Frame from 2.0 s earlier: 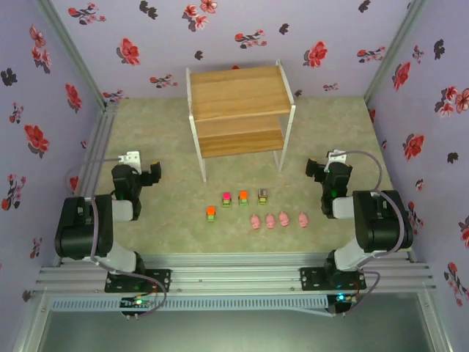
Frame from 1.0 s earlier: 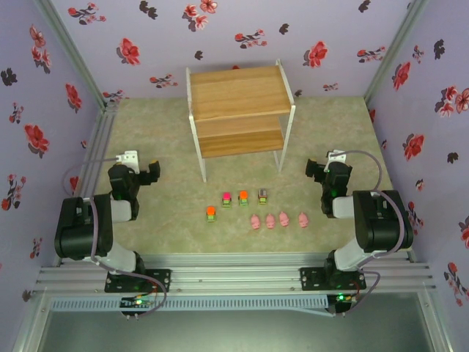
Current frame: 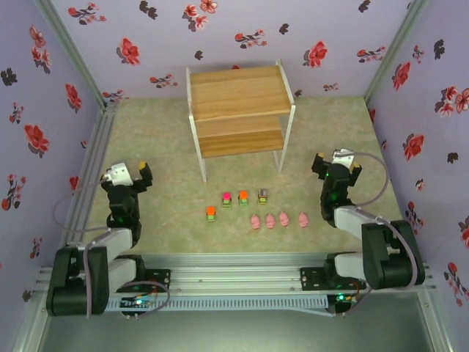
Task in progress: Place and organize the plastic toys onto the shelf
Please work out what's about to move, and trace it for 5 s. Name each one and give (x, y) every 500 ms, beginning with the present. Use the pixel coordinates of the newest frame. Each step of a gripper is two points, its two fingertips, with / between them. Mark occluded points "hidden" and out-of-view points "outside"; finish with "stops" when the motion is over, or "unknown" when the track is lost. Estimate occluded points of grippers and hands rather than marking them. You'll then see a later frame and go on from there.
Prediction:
robot's left gripper: (114, 170)/(141, 162) (129, 168)/(156, 162) (168, 176)/(195, 180) (202, 179)/(228, 188) (215, 180)/(238, 188) (217, 183)/(240, 191) (227, 187)/(248, 197) stops
robot's right gripper: (325, 155)/(351, 162) (334, 151)/(358, 166) (320, 164)/(347, 175) (305, 187)/(330, 192) (303, 202)/(322, 205) (300, 217)/(315, 219) (297, 218)/(311, 221) (298, 221)/(312, 223) (297, 220)/(310, 223) (297, 221)/(307, 223) (296, 223)/(307, 225)

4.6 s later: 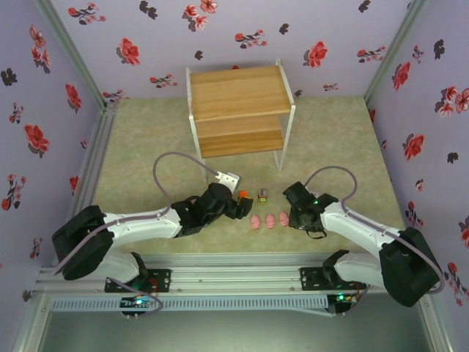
robot's right gripper: (296, 221)/(307, 223) (296, 223)/(307, 225) (296, 220)/(308, 222) (299, 220)/(306, 221) (299, 208)/(306, 209) (288, 173)/(295, 174) (274, 154)/(281, 154) (271, 145)/(278, 146) (269, 142)/(277, 142) stops

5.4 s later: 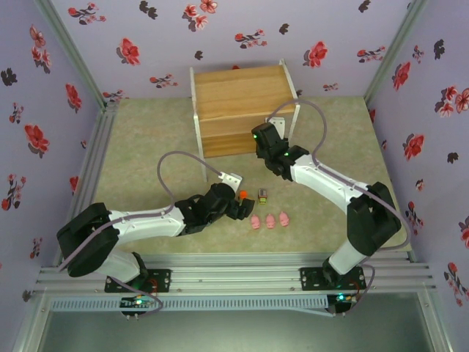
robot's left gripper: (229, 190)/(251, 199) (229, 190)/(251, 199) (228, 189)/(252, 200) (228, 189)/(251, 200) (228, 189)/(250, 199) (240, 199)/(263, 209) (241, 213)/(263, 221) (242, 219)/(263, 225) (243, 221)/(264, 226) stops
robot's right gripper: (266, 142)/(279, 142) (265, 141)/(278, 142) (264, 140)/(278, 141) (265, 145)/(279, 145) (268, 164)/(282, 163) (283, 185)/(296, 185) (288, 198)/(300, 198) (290, 208)/(302, 208) stops

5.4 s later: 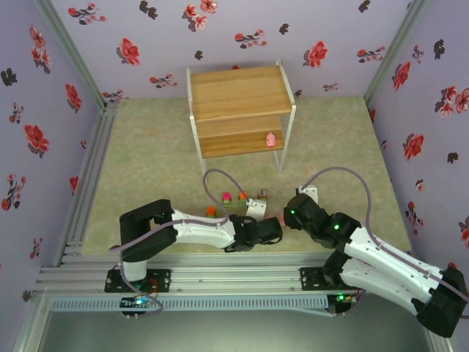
robot's left gripper: (249, 222)/(265, 225) (246, 222)/(261, 224) (246, 221)/(261, 223) (242, 221)/(256, 223) (245, 220)/(256, 222) (245, 220)/(255, 222) (245, 220)/(254, 221) (246, 219)/(254, 220) (245, 215)/(254, 216) (242, 209)/(251, 210) (239, 194)/(248, 195)
robot's right gripper: (289, 211)/(304, 210) (289, 211)/(304, 210) (289, 211)/(303, 211) (289, 211)/(303, 211) (289, 211)/(303, 211) (289, 211)/(303, 211) (289, 212)/(303, 211) (289, 212)/(303, 211) (286, 213)/(300, 212) (281, 214)/(296, 213) (280, 214)/(295, 213)

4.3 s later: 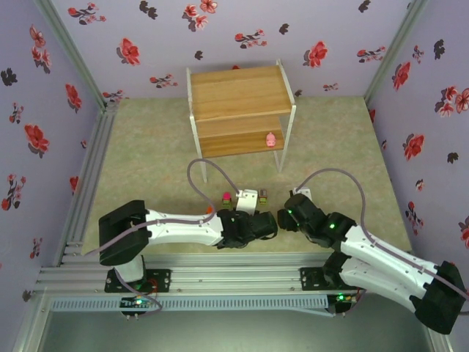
robot's left gripper: (244, 211)/(252, 212) (240, 203)/(249, 204) (240, 177)/(248, 179) (251, 161)/(259, 163) (254, 148)/(262, 149) (253, 142)/(261, 144) (254, 138)/(263, 139) (254, 139)/(263, 140) (253, 142)/(262, 143) stops

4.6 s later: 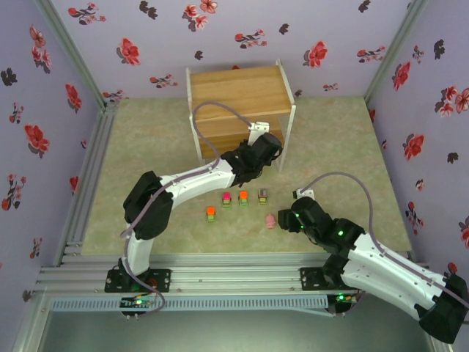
robot's left gripper: (253, 142)/(263, 143) (251, 142)/(263, 144) (250, 142)/(265, 144) (250, 140)/(266, 142) (249, 147)/(265, 149) (245, 168)/(260, 172) (237, 190)/(252, 194) (240, 204)/(255, 208) (238, 209)/(253, 212) stops
robot's right gripper: (282, 213)/(297, 212) (282, 213)/(297, 212) (282, 213)/(297, 212) (282, 213)/(297, 212) (282, 213)/(297, 212) (285, 214)/(298, 214) (287, 218)/(299, 218) (286, 222)/(298, 222) (282, 222)/(295, 222) stops

